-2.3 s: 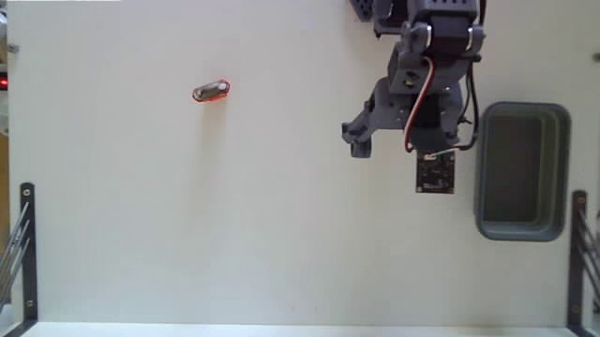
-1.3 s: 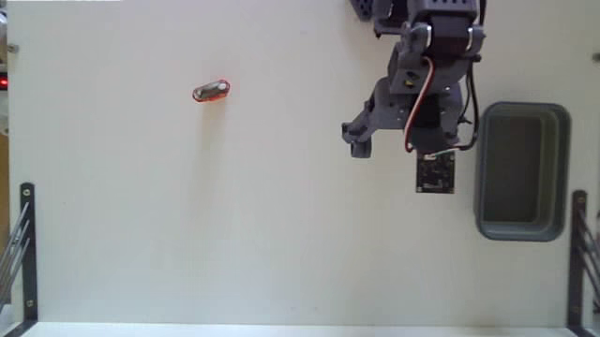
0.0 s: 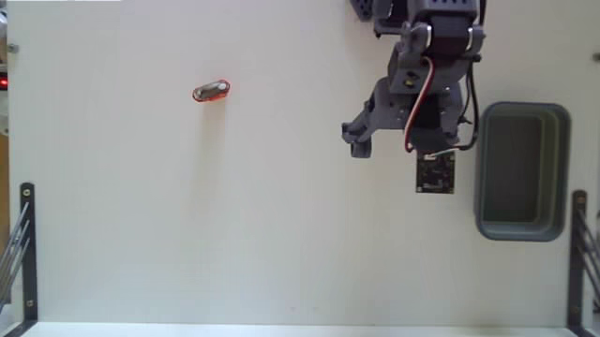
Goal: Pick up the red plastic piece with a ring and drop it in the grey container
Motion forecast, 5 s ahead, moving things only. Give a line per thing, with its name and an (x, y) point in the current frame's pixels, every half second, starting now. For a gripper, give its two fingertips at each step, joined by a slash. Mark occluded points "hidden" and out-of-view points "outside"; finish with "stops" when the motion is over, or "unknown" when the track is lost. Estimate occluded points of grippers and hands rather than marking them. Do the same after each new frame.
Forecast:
gripper: (409, 142)/(409, 66) (394, 141)/(401, 66) (374, 138)/(391, 66) (354, 133)/(381, 64) (342, 128)/(375, 62) (322, 118)/(366, 58) (297, 99)/(353, 51) (281, 82)/(344, 43) (272, 71)/(339, 38) stops

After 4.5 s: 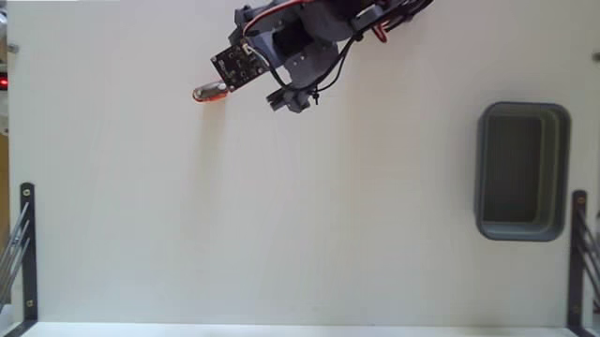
gripper: (270, 68)/(338, 37) (270, 68)/(338, 37) (268, 65)/(337, 36) (268, 66)/(338, 36) (253, 77)/(324, 46) (240, 87)/(311, 55) (227, 96)/(299, 64) (216, 104)/(287, 72) (216, 105)/(287, 72) (216, 106)/(284, 75) (218, 107)/(284, 77)

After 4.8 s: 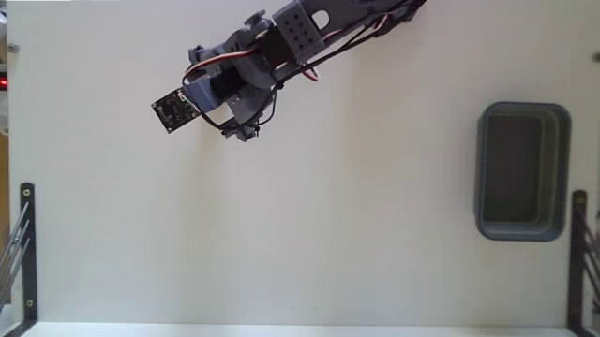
gripper: (217, 107)/(284, 76) (219, 107)/(285, 77) (219, 107)/(285, 77) (218, 108)/(283, 78) (220, 106)/(285, 77) (220, 106)/(285, 77) (220, 107)/(282, 79) (220, 107)/(279, 80) (220, 107)/(276, 82) (219, 108)/(272, 84) (219, 108)/(269, 86)

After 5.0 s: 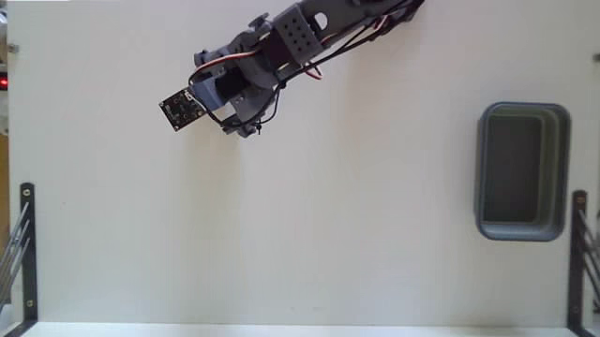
gripper: (219, 108)/(269, 86) (219, 109)/(265, 87) (219, 109)/(262, 89) (218, 109)/(258, 91) (218, 109)/(254, 93) (218, 110)/(250, 95) (218, 110)/(246, 97) (217, 110)/(243, 98) (217, 110)/(239, 100) (217, 110)/(235, 102) (217, 110)/(232, 103)

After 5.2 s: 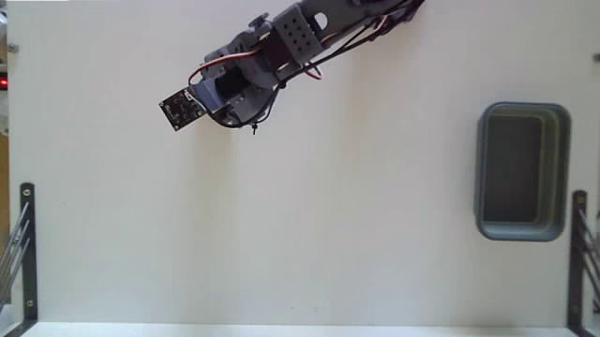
gripper: (217, 110)/(230, 104) (217, 110)/(226, 106) (218, 110)/(223, 107) (218, 110)/(220, 108) (218, 109)/(218, 109) (218, 109)/(218, 109) (218, 109)/(218, 109) (221, 107)/(221, 107) (215, 108)/(215, 108) (207, 108)/(207, 108) (204, 108)/(204, 108)

